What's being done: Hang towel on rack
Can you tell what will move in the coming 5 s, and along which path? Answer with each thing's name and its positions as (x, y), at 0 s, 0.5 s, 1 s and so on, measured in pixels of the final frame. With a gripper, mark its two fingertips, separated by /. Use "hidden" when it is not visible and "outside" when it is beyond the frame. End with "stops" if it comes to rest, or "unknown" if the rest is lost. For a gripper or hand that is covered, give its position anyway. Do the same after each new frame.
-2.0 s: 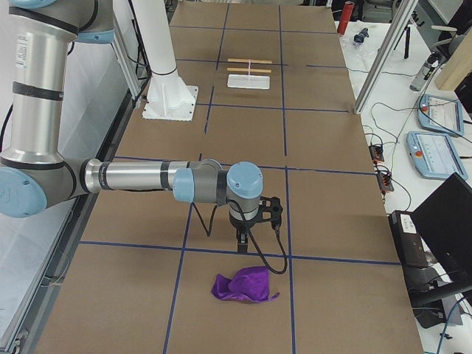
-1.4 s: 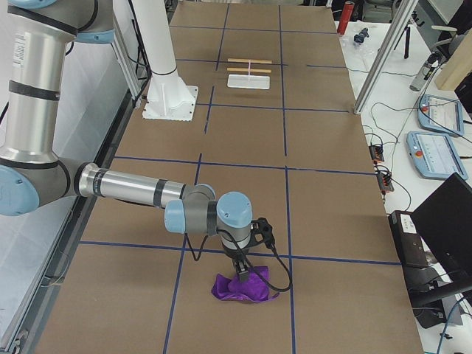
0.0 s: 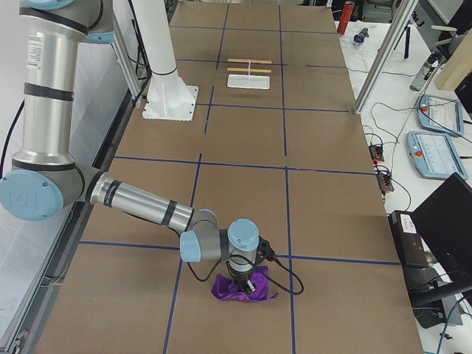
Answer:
purple towel: (244, 285) (263, 252) (281, 218) (285, 168) (284, 114) (276, 91) (264, 78) (259, 73) stops
robot's left gripper: outside outside outside outside (282, 14)/(282, 16) (272, 37)/(278, 38) (270, 51)/(280, 51) (265, 59)/(276, 58) (265, 62)/(269, 62) (267, 62)/(267, 62) (264, 58)/(265, 58)
robot's right gripper: (236, 280)/(244, 290) (251, 267)/(252, 269) (283, 210)/(284, 211) (291, 150)/(292, 151) (284, 106)/(285, 107) (274, 80)/(275, 81) (259, 67)/(260, 67) (257, 64)/(258, 65) (257, 64)/(258, 65) (256, 66)/(258, 67) (251, 73)/(260, 83)

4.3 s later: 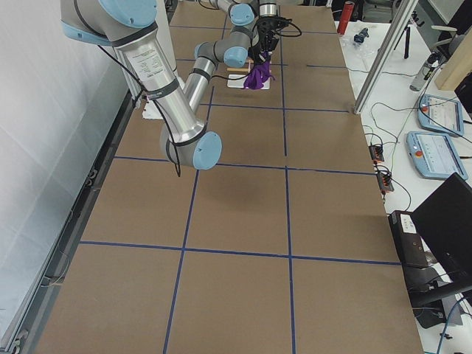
robot's left gripper: (267, 62)/(267, 62) (266, 60)/(266, 59) (262, 55)/(263, 55) (263, 52)/(263, 52) (262, 49)/(263, 49) (262, 50)/(263, 50) (261, 47)/(265, 49) (262, 37)/(261, 42) (269, 15)/(264, 22) outside/(264, 3) outside/(261, 0)
robot's right gripper: (257, 65)/(258, 66) (252, 70)/(259, 76) (255, 83)/(265, 95) (264, 107)/(273, 119) (270, 130)/(282, 143) (271, 144)/(285, 158) (270, 156)/(281, 172) (261, 188)/(271, 209) (246, 226)/(253, 251) (240, 234)/(244, 260) (242, 232)/(245, 258)

